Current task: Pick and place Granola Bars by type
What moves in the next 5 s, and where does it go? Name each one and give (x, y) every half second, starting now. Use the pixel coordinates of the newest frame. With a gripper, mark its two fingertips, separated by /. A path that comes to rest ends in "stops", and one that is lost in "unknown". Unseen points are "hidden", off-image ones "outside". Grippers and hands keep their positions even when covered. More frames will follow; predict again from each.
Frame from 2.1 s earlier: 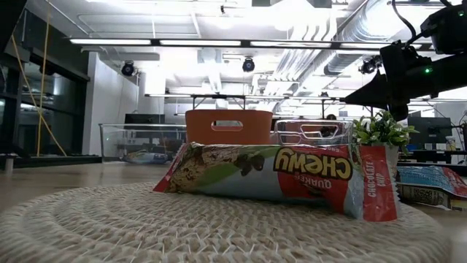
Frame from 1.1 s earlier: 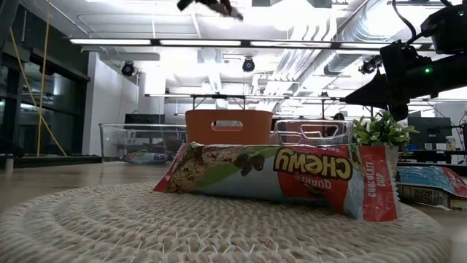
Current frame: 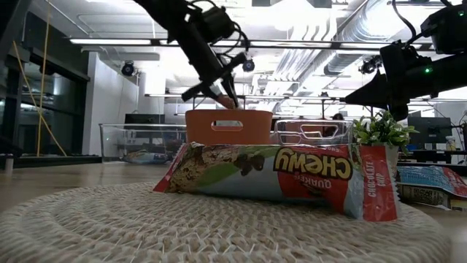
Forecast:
orange and blue granola bar: (227, 102) (230, 111) (233, 120) (235, 125) hidden hidden hidden hidden hidden hidden hidden
robot's left gripper: (233, 111)/(238, 108) (237, 125)/(242, 123) (240, 127)/(244, 124) (240, 128)/(245, 126) (238, 130)/(250, 122) (259, 96)/(269, 86) (234, 51)/(235, 35) (211, 16)/outside outside (211, 12)/outside (253, 78)/(209, 68)

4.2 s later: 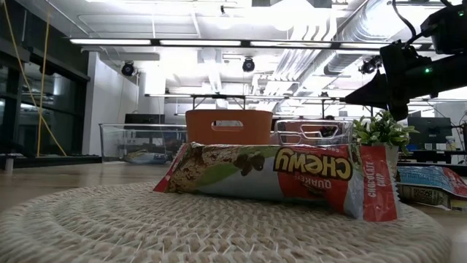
robot's left gripper: outside (238, 40)/(193, 22) (264, 86)/(220, 77) (271, 119)/(229, 118) (269, 154)/(226, 161) (264, 169)/(221, 181) (267, 168)/(227, 180) (264, 181)/(226, 195) (250, 185)/(239, 189) (262, 97)/(253, 96) outside

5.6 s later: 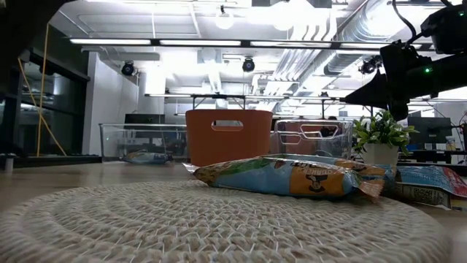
robot's left gripper: outside (313, 48)/(316, 44) (307, 107)/(310, 104) (306, 121)/(309, 118) (300, 126)/(305, 123) (300, 127)/(312, 117) (312, 91)/(319, 81) (310, 21)/(311, 10) outside (256, 7)/outside (263, 32)/(253, 25)

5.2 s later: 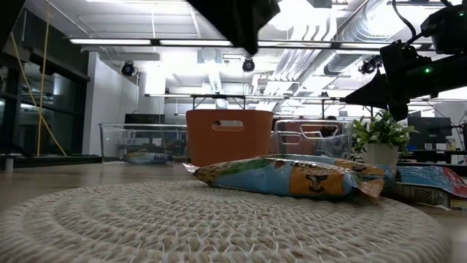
orange and blue granola bar: (283, 178) (283, 178) (283, 178) (283, 178) (283, 178) (283, 178) (283, 178) (282, 178) (280, 177) (253, 163) (250, 173)
orange and blue granola bar: (321, 172) (321, 172) (321, 172) (321, 172) (321, 172) (321, 172) (320, 172) (317, 172) (315, 172) (294, 172) (286, 172)
round woven mat: (223, 226) (223, 226) (223, 226) (223, 226) (223, 226) (223, 226) (223, 226) (229, 225) (229, 223) (202, 219) (193, 218)
robot's left gripper: (251, 53)/(238, 45) (260, 46)/(238, 34) (258, 73)/(201, 49) (298, 93)/(239, 88) (304, 142)/(259, 160) (295, 184)/(253, 205) (291, 190)/(257, 203) (284, 194)/(264, 200) (281, 195)/(267, 199) (251, 180)/(236, 181) (265, 84)/(250, 75)

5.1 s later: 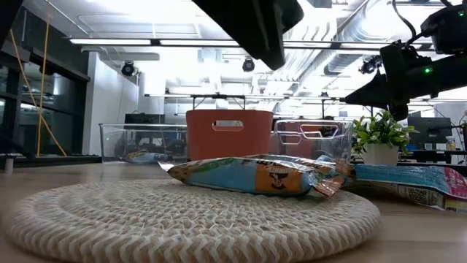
orange and blue granola bar: (252, 176) (252, 176) (251, 176) (251, 176) (250, 175) (252, 174) (226, 129) hidden hidden hidden hidden
orange and blue granola bar: (286, 172) (286, 172) (285, 172) (284, 172) (283, 172) (283, 172) (267, 171) stops
round woven mat: (193, 218) (193, 218) (191, 218) (189, 218) (187, 218) (187, 218) (162, 217) stops
robot's left gripper: (274, 67)/(260, 57) (230, 141)/(209, 137) (254, 157)/(215, 155) (245, 191)/(207, 196) (238, 194)/(218, 197) (233, 194)/(220, 196) (219, 144)/(204, 141) outside outside (311, 3)/outside (236, 73)/(241, 72)

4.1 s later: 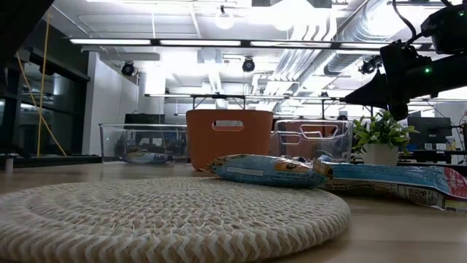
robot's left gripper: outside (289, 19)/(295, 16) (233, 87)/(238, 86) (234, 131)/(240, 130) (236, 135)/(243, 133) (237, 134)/(253, 129) (253, 73)/(261, 65) (234, 25)/(232, 13) (224, 33)/(208, 23) (249, 59)/(225, 51) (269, 90)/(233, 81)

